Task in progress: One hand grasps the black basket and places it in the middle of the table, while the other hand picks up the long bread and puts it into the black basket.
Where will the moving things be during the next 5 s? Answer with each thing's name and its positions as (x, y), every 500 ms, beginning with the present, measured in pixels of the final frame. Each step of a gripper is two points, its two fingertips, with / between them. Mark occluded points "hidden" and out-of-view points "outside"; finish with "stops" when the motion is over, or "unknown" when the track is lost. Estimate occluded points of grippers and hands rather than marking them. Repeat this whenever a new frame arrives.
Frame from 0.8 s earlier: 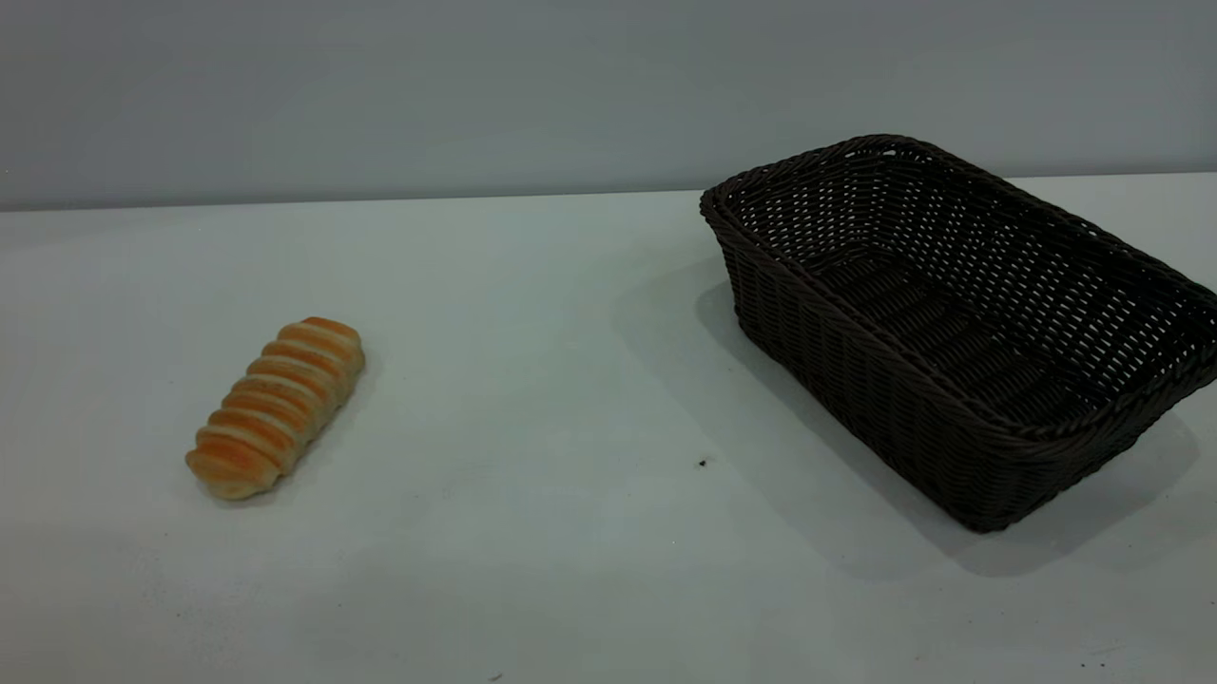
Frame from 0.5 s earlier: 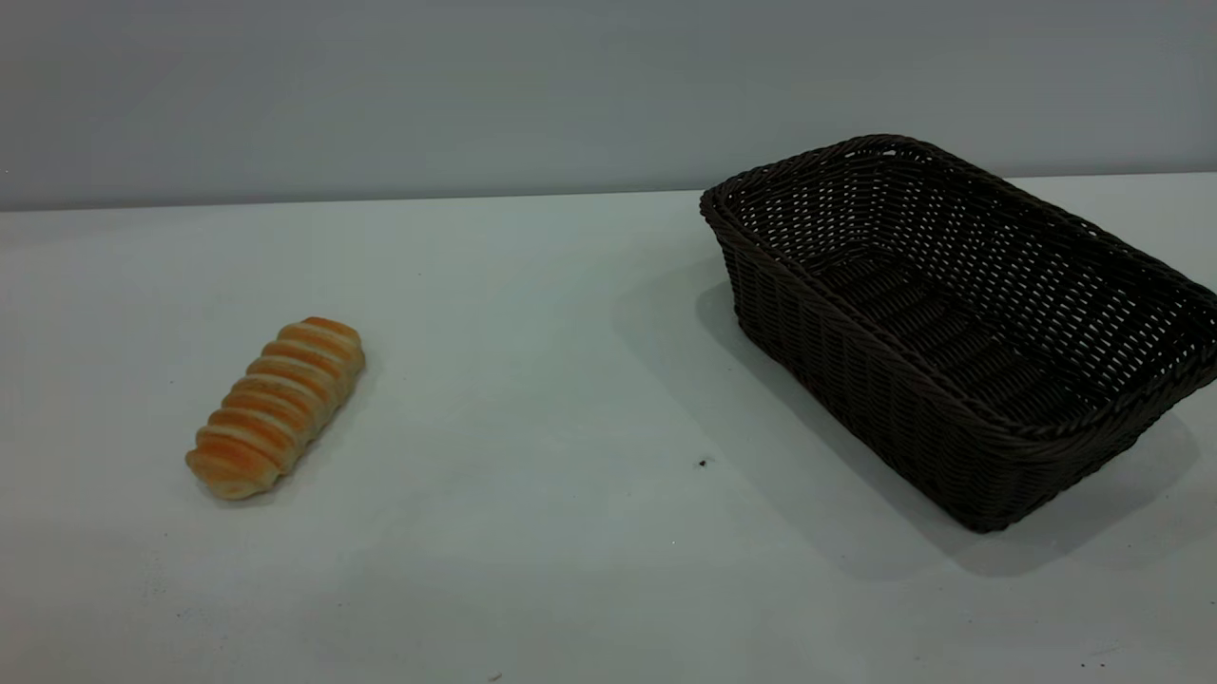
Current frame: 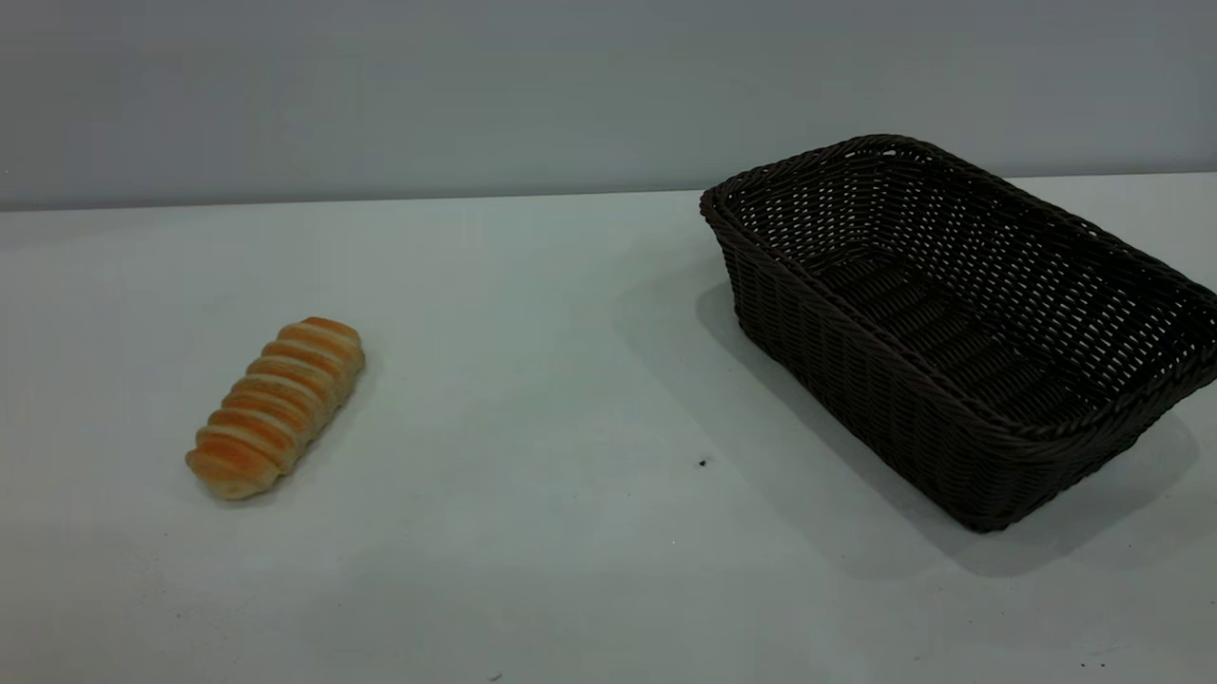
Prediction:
black wicker basket: (962, 327) (962, 327) (962, 327) (962, 327) (962, 327) (962, 327) (915, 318) (769, 291) (714, 306) (694, 339) (681, 361)
robot's left gripper: outside outside outside outside outside outside outside outside outside (9, 194)/(98, 183) (201, 328)/(272, 326)
robot's right gripper: outside outside outside outside (1093, 322)/(1182, 359) (1095, 364)/(1175, 414) (1073, 423)/(1125, 458) (992, 316)/(1004, 321) (871, 354)/(883, 357) (868, 334)/(930, 341) (998, 8)/(1064, 21)

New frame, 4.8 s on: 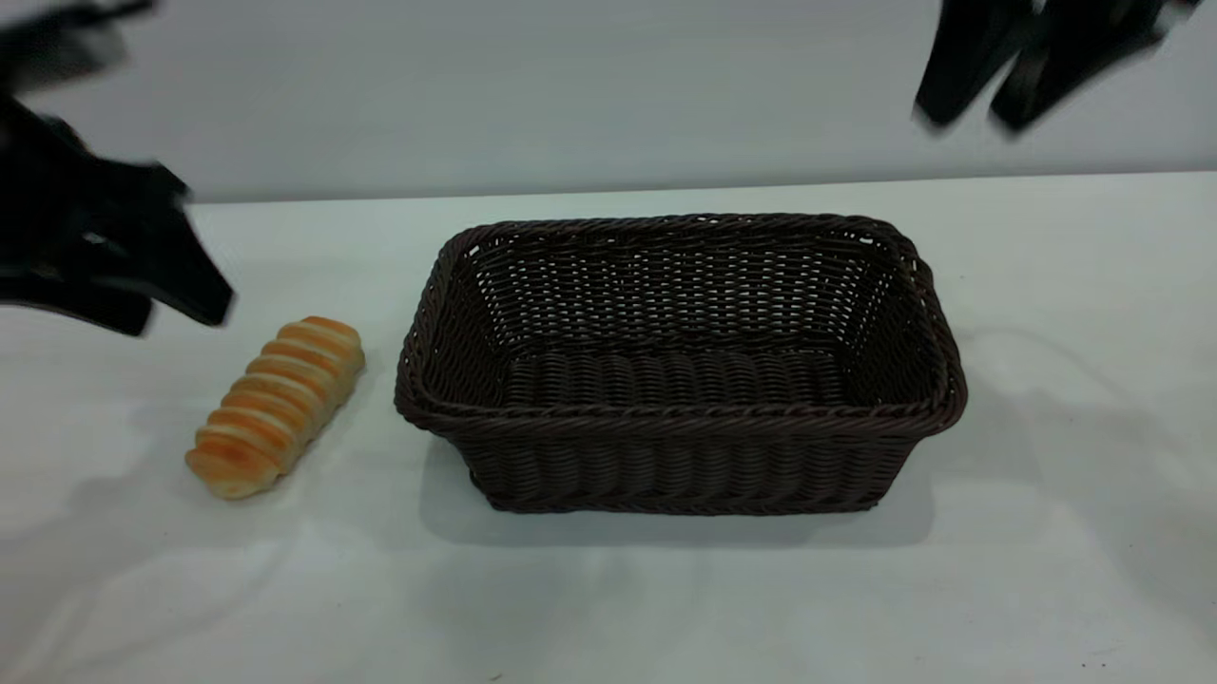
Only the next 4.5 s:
long ridged bread: (276, 407) (276, 407) (322, 305) (404, 125) (639, 323) (637, 350) stops
robot's left gripper: (148, 322)/(223, 313) (239, 368)/(303, 375) (272, 391)/(282, 392) (395, 115)/(406, 117) (636, 317)/(649, 325) (620, 180)/(693, 215) outside outside outside outside
robot's right gripper: (933, 104)/(1000, 112) outside outside outside outside stops

